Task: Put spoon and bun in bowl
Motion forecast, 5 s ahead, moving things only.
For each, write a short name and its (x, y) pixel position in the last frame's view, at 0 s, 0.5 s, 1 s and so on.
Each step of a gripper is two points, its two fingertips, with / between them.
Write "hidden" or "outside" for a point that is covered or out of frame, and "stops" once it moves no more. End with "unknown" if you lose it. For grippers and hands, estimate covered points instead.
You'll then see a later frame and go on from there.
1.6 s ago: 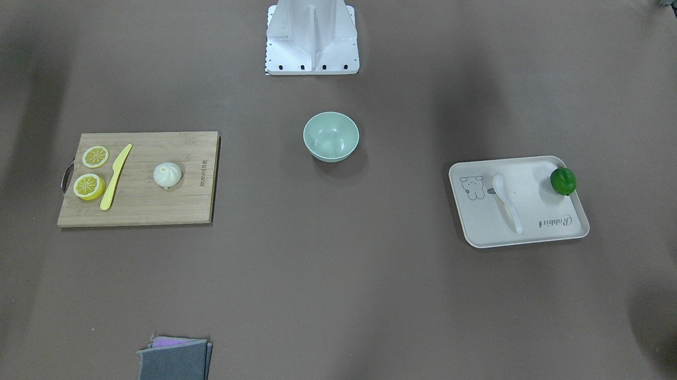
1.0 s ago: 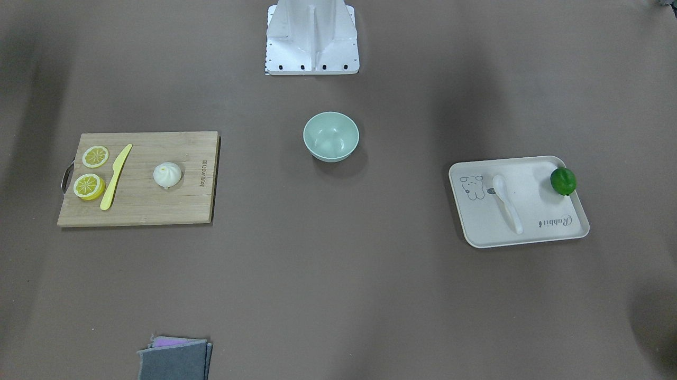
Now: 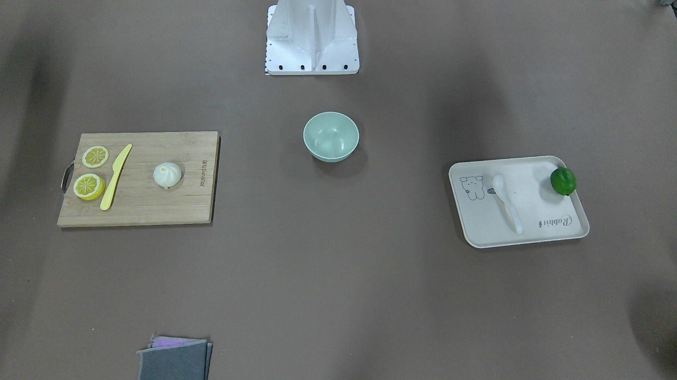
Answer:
robot's left gripper: outside outside outside/(675, 116) (647, 153)/(610, 142) (569, 183)/(532, 179) (541, 205)/(510, 202) (536, 209)/(513, 208) (529, 213)/(507, 212) (525, 215)/(505, 215) (518, 216)/(509, 215) (516, 215)/(508, 215)
robot's right gripper: outside outside (9, 135)/outside (85, 150)/(43, 160) (130, 156)/(89, 161) (138, 156)/(98, 161) stops

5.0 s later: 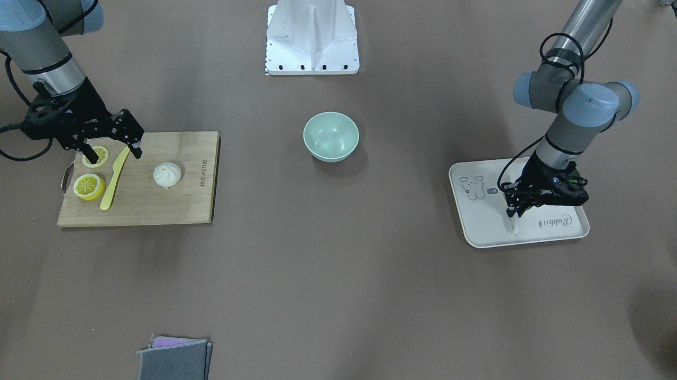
white spoon: (510, 202) (482, 188) (451, 174) (383, 149) (344, 138) (340, 143) (336, 149) stops
robot's left gripper: (516, 215)/(508, 215) (505, 210)/(499, 210) (456, 190)/(451, 190) (384, 161)/(378, 161) (338, 139)/(332, 139) (338, 138)/(332, 138) (347, 141)/(332, 142) (372, 141)/(338, 141) (418, 151)/(381, 149) stops
robot's right gripper: (138, 156)/(98, 162) (138, 157)/(98, 162) (139, 156)/(99, 161) (152, 160)/(112, 162) (174, 162)/(133, 161) (178, 161)/(138, 159) (179, 160)/(138, 159) (181, 159)/(141, 157) (188, 159)/(152, 158) (177, 166)/(155, 166) (165, 169)/(162, 169)

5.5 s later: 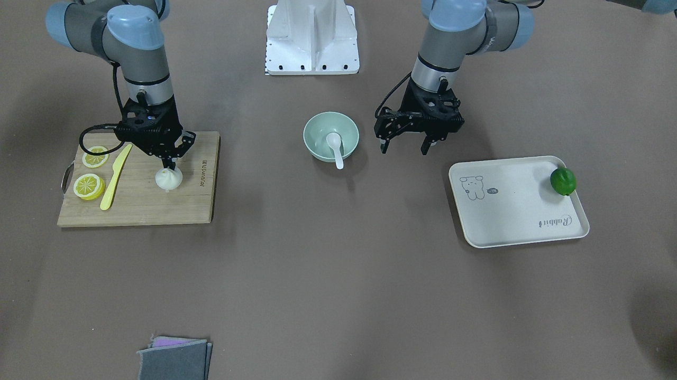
white bun: (168, 178) (216, 157) (274, 130) (322, 115) (342, 134) (328, 135) (319, 134) stops
robot's left gripper: (422, 153)/(384, 151) (420, 153)/(383, 151) (433, 163)/(395, 161) (450, 177)/(412, 173) (451, 180)/(412, 176) (454, 180)/(416, 176) (542, 186)/(499, 180) outside/(628, 163) outside outside outside
robot's right gripper: (172, 168)/(169, 168) (227, 144)/(225, 144) (294, 102)/(292, 102) (329, 104)/(327, 103) (346, 116)/(342, 115) (359, 112)/(326, 111) (297, 147)/(254, 147) (132, 179)/(83, 189) outside outside outside

